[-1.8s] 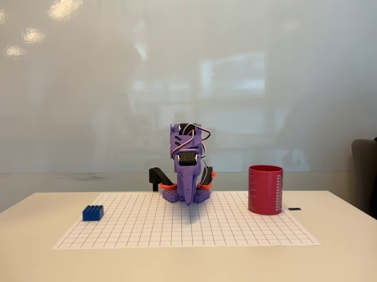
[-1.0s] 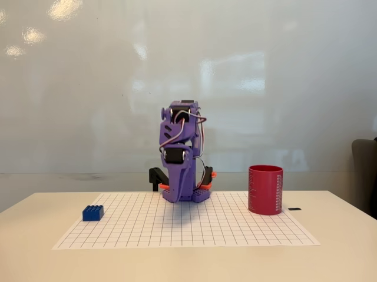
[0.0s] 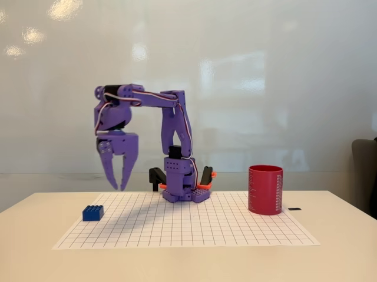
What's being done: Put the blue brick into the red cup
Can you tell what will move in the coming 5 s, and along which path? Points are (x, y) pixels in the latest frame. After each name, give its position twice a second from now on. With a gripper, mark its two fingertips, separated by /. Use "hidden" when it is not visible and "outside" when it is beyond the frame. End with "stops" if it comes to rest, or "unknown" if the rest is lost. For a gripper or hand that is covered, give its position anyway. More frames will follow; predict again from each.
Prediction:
blue brick: (93, 213) (93, 213) (93, 213) (93, 213) (93, 212) (92, 209) (91, 207) (60, 180) (92, 152) (170, 128) (234, 114)
gripper: (122, 190)/(122, 190) (99, 190)/(99, 190) (97, 195)/(97, 195) (99, 200)/(72, 201) (110, 203)/(63, 210) (107, 213)/(66, 219) (103, 218)/(92, 219) (69, 208)/(57, 206) (50, 136)/(38, 126) (163, 110)/(155, 99) (246, 130)/(248, 124)

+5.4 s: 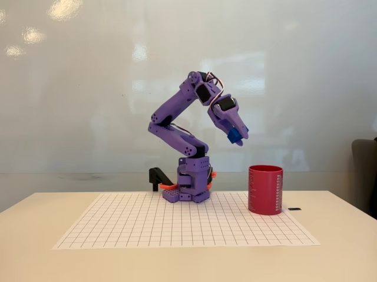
blue brick: (237, 134) (253, 138) (266, 144) (266, 157) hidden hidden hidden hidden hidden hidden hidden
gripper: (243, 147)/(247, 143) (264, 150)/(271, 146) (272, 154)/(279, 151) (264, 154)/(292, 146) (264, 154)/(294, 145) (267, 156)/(267, 156) (257, 154)/(257, 154) (173, 108)/(173, 108) (179, 110)/(179, 110) (187, 185)/(187, 184) (191, 206)/(191, 206)

